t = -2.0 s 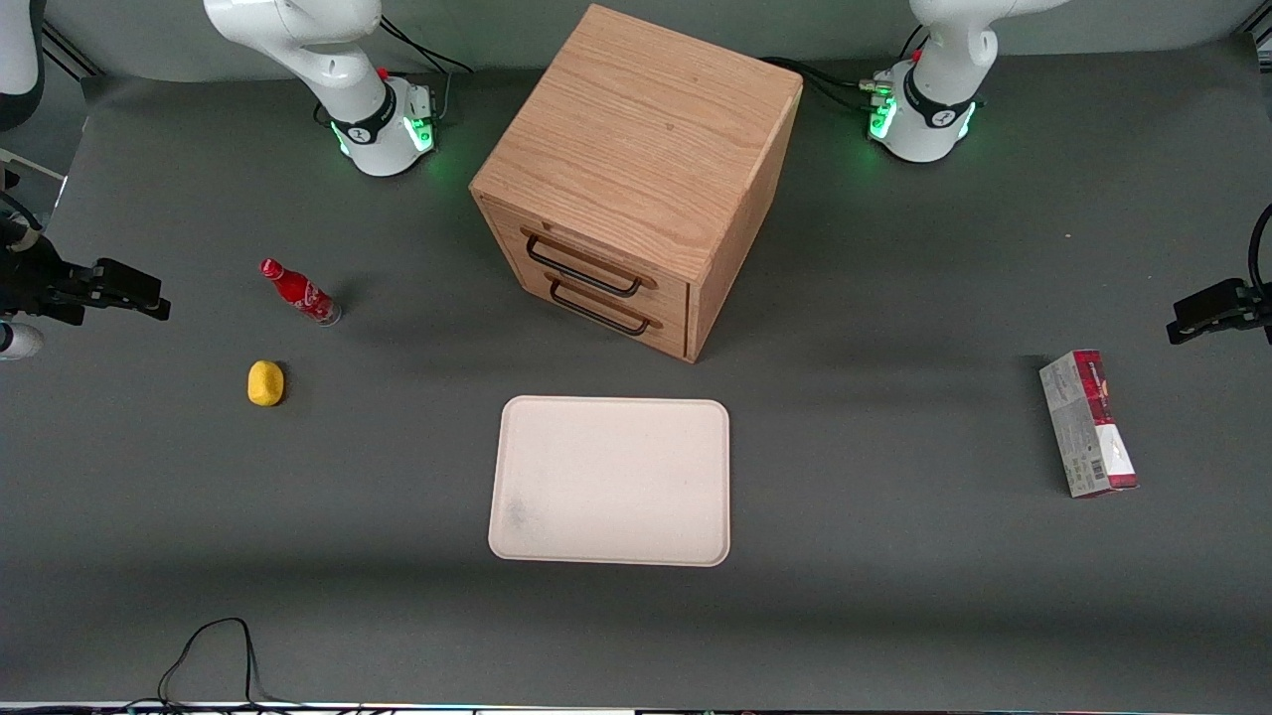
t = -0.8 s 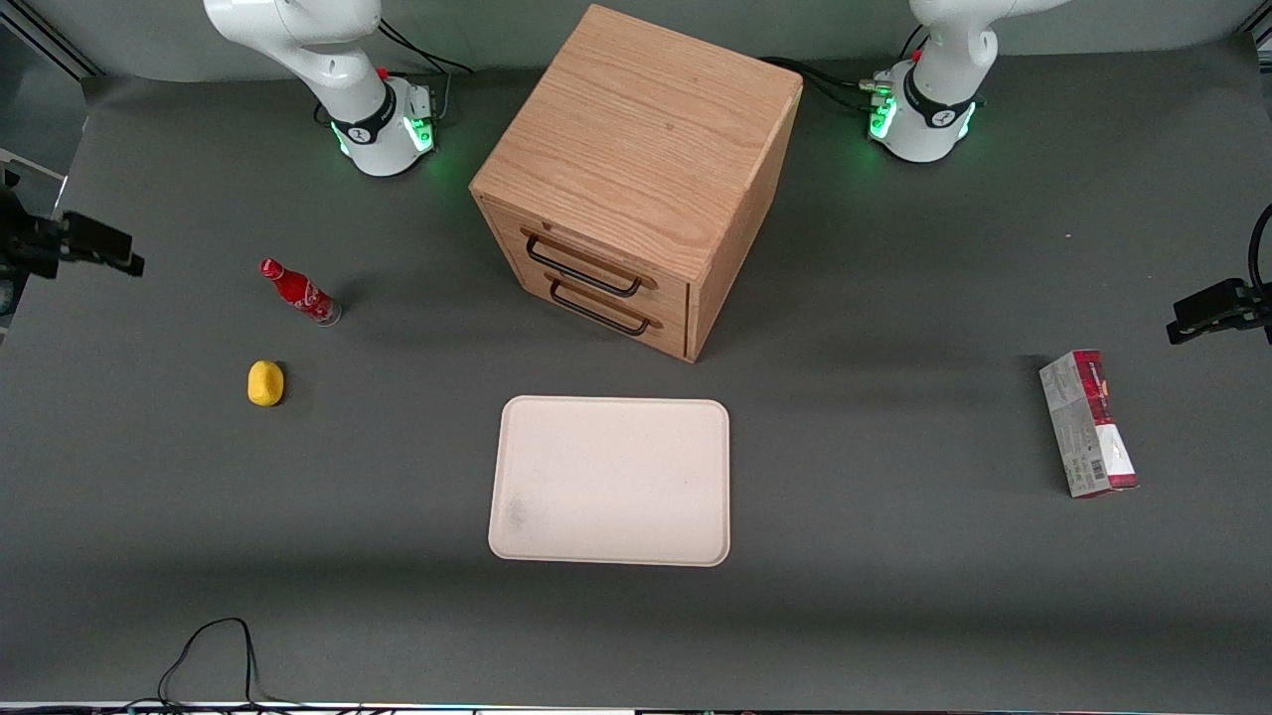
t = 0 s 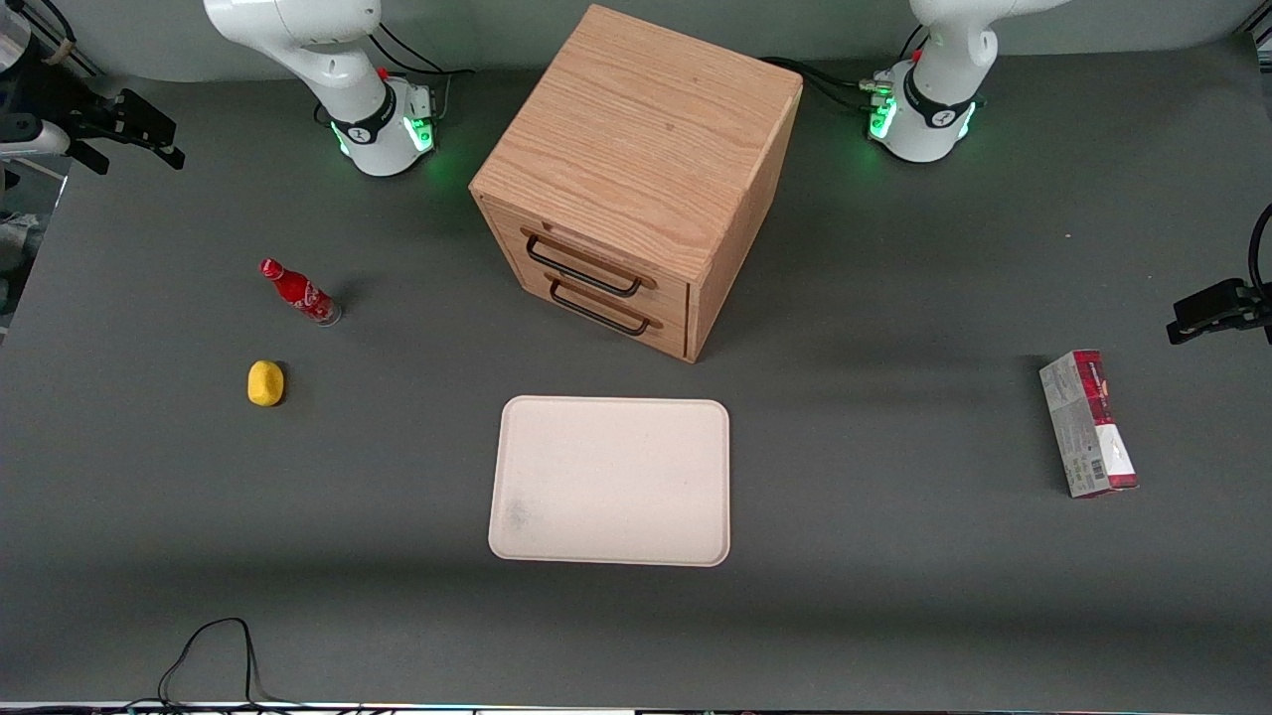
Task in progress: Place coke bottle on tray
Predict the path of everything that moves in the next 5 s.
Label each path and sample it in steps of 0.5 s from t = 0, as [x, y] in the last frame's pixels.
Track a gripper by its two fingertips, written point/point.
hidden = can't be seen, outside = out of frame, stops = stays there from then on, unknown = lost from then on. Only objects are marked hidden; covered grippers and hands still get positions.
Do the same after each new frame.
red coke bottle: [302, 294] [302, 294] [302, 294] [302, 294] [302, 294] [302, 294] [302, 295] [298, 294] [220, 257] [153, 231] [170, 287]
gripper: [111, 170]/[180, 165] [117, 184]/[183, 177] [177, 236]/[237, 229] [228, 275]/[282, 269] [245, 275]/[297, 270] [251, 280]/[301, 275] [273, 281]/[290, 280] [267, 282]/[284, 280] [187, 256]/[207, 254] [87, 188]/[112, 185] [105, 262]/[132, 257]

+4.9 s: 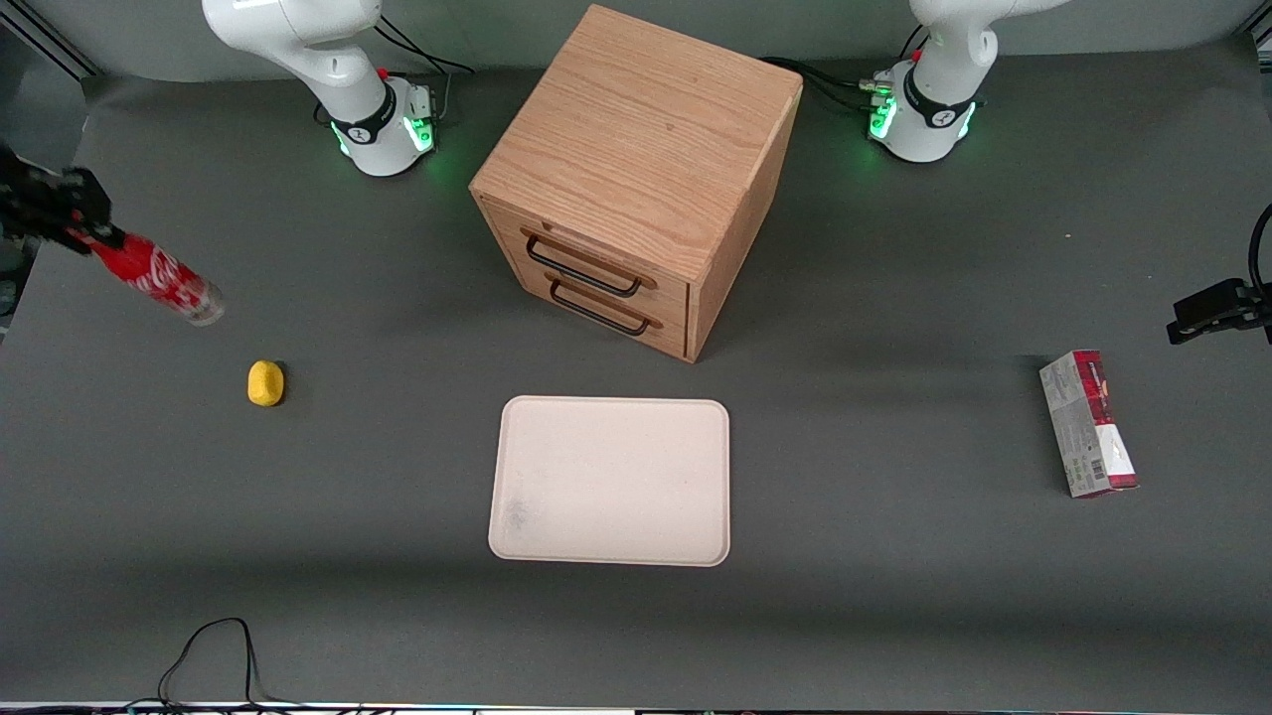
red coke bottle: [155, 274] [297, 403] [432, 435] [486, 455] [515, 493] [522, 504] stops
gripper: [95, 247]/[122, 242] [254, 393]/[280, 383] [405, 434]/[429, 423] [453, 439]/[475, 427] [491, 487]/[511, 477] [502, 496]/[521, 486] [497, 502]/[529, 486] [473, 503]/[532, 473] [386, 426]/[458, 393] [196, 333]/[277, 313] [112, 306]/[188, 300]

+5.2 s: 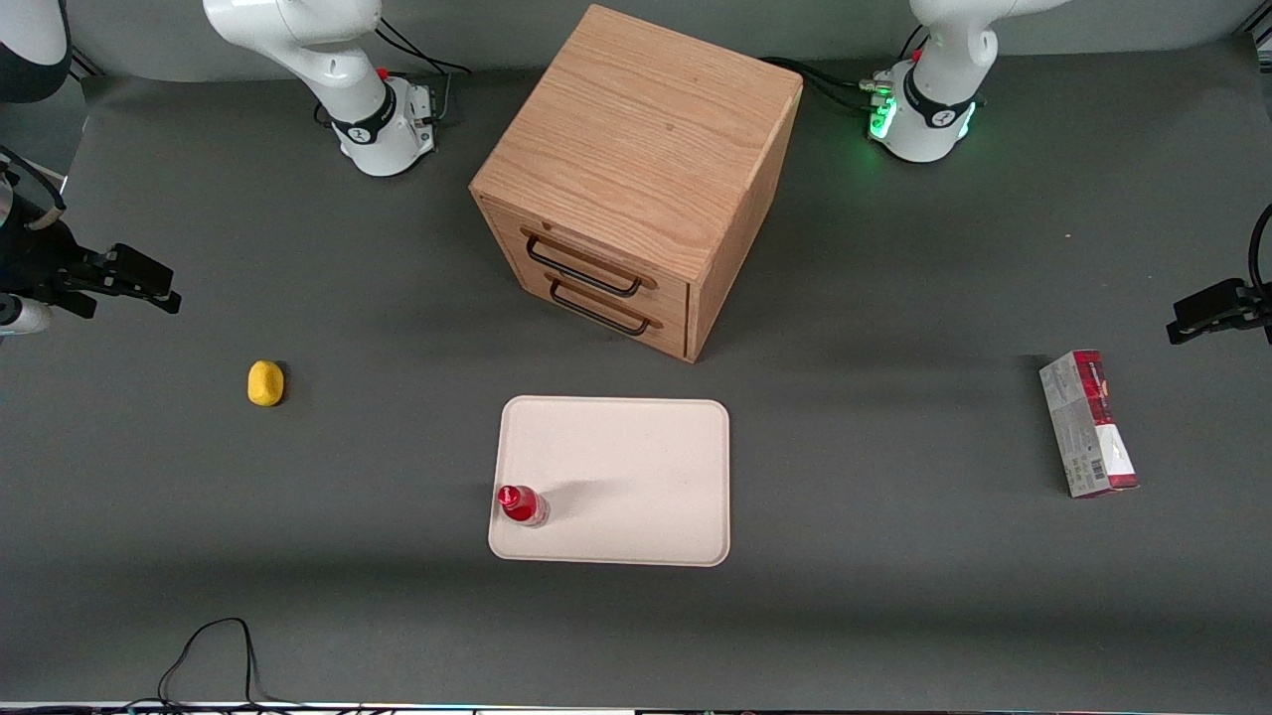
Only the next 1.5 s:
gripper: [100, 311]/[177, 306] [92, 294]/[170, 290] stops

